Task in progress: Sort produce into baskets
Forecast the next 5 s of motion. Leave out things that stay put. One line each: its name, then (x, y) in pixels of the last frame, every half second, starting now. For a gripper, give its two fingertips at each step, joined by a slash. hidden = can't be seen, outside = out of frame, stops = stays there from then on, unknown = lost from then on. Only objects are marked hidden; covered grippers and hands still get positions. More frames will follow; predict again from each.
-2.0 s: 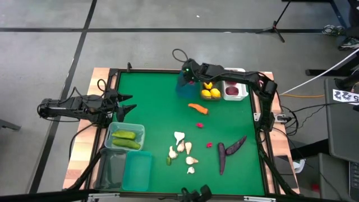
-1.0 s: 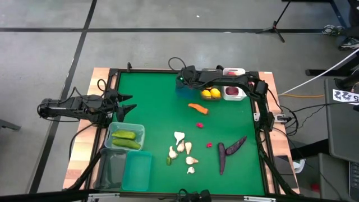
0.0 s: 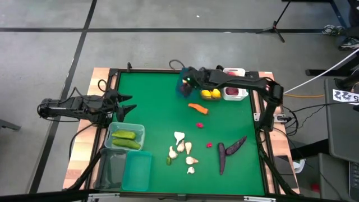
orange carrot: (199, 109) hidden hidden (197, 109) (192, 106) (179, 89) (179, 77) (185, 74) (190, 76) (192, 84) (192, 85)
robot's right gripper: (185, 85)/(191, 78) (193, 110)/(198, 102) (197, 112)/(201, 105) (198, 114)/(202, 109) (194, 113)/(196, 109) (179, 100)/(182, 96) (179, 83)/(183, 81) (189, 75)/(193, 74) (188, 79)/(192, 78) (186, 80)/(195, 78) (202, 117)/(209, 110)

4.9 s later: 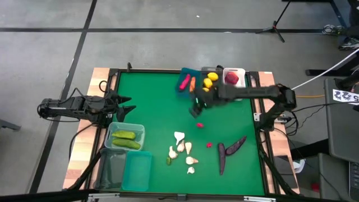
small red radish: (200, 125) (200, 125) (200, 125) (200, 125) (200, 125) (200, 125) (199, 125) (195, 112) (189, 90) (186, 89) (184, 92)
robot's right gripper: (194, 108)/(201, 102) (214, 139)/(223, 135) (212, 140)/(222, 135) (202, 133)/(207, 125) (200, 128)/(204, 120) (197, 127)/(200, 119) (197, 127)/(199, 121) (196, 125)/(196, 124) (186, 96)/(187, 94) (188, 81)/(191, 78) (185, 99)/(186, 92)

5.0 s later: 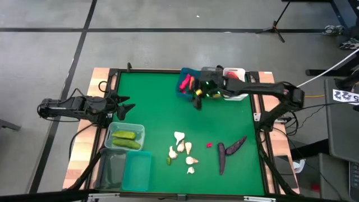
small red radish: (209, 145) (209, 145) (209, 145) (209, 145) hidden hidden hidden (195, 119) (188, 88) (191, 79) (189, 83)
robot's right gripper: (185, 99)/(186, 92) (201, 133)/(202, 126) (205, 150)/(205, 142) (209, 149)/(209, 142) (208, 148)/(209, 141) (208, 147)/(208, 141) (205, 146)/(206, 143) (193, 123)/(194, 120) (187, 82)/(188, 79) (189, 78)/(191, 76) (190, 78)/(191, 75)

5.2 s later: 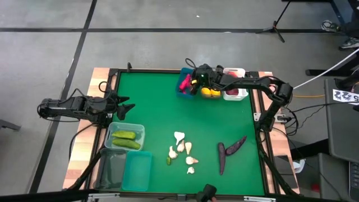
cream garlic bulb: (172, 153) (172, 153) (172, 153) hidden hidden (171, 144) (161, 136) stops
robot's right gripper: (189, 79)/(192, 75) (187, 79)/(191, 74) (173, 110)/(172, 103) (167, 148)/(166, 139) (167, 162)/(165, 154) (174, 157)/(173, 149) (168, 150)/(167, 141) (178, 137)/(176, 129) (178, 137)/(177, 129) (184, 131)/(184, 123) (184, 131)/(184, 120)

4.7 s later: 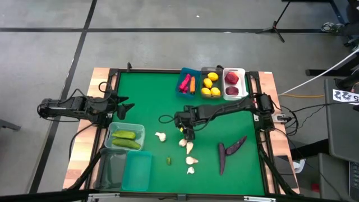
large white garlic bulb: hidden hidden hidden hidden hidden (160, 139) (143, 159) (138, 166) (139, 169) stops
robot's right gripper: (184, 130)/(184, 121) (186, 131)/(187, 120) (189, 132)/(190, 123) (187, 132)/(187, 125) (184, 131)/(184, 125) (159, 141)/(158, 134) (144, 167)/(142, 158) (138, 170)/(136, 162) (139, 168)/(136, 155) (150, 142)/(152, 130) (157, 139)/(161, 129)

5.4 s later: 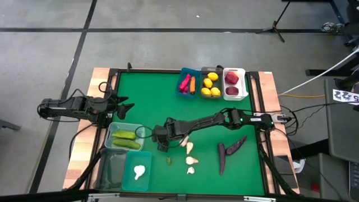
robot's right gripper: (161, 139)/(164, 130) (165, 135)/(166, 132) (167, 135)/(166, 125) (160, 139)/(155, 127) (157, 138)/(153, 127) (159, 139)/(156, 128) (159, 139)/(157, 128) (158, 134)/(158, 130) (150, 135)/(150, 130) (139, 169)/(136, 162) (137, 166)/(133, 155)

